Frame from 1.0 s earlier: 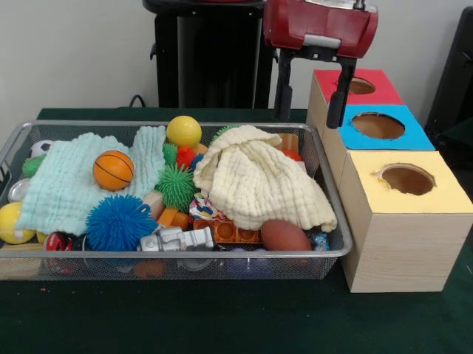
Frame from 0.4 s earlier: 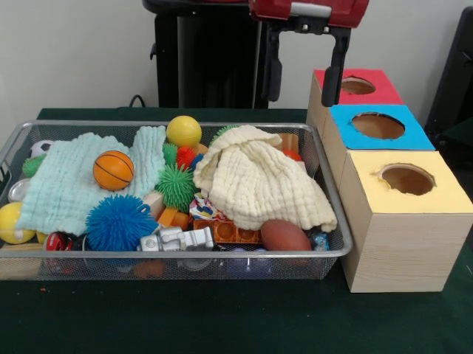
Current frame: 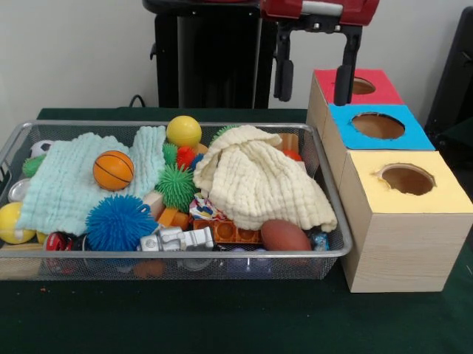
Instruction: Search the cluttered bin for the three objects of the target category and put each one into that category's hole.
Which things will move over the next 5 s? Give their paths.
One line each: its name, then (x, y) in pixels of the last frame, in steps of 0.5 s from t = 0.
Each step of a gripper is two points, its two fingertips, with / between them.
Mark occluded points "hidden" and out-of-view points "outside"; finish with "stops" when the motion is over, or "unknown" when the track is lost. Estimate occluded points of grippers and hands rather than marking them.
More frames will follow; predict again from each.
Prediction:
cream cloth: (259, 181) (259, 181) (259, 181) (259, 181) (259, 181) (259, 181) (259, 181) (260, 183) (260, 184) (256, 183) (239, 165)
gripper: (328, 100)/(286, 96) (339, 117)/(299, 114) (311, 139)/(273, 136) (274, 168)/(237, 165) (266, 192)/(233, 191) (276, 189)/(247, 190) (292, 187)/(266, 189) (300, 200)/(276, 203) (290, 214)/(284, 215) (281, 212)/(280, 212) (248, 171)/(248, 171)

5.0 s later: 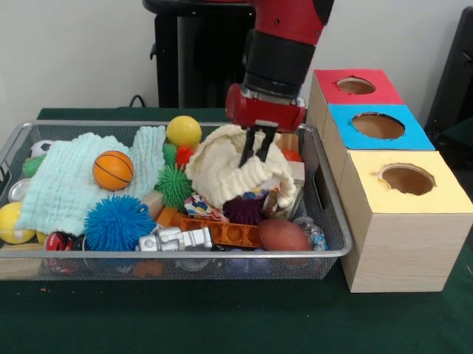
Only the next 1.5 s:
cream cloth: (239, 165) (220, 150) (191, 146) (177, 149)
gripper: (240, 163)/(240, 163) (195, 137)/(195, 137) (161, 134)/(160, 134) (164, 137)/(137, 130)

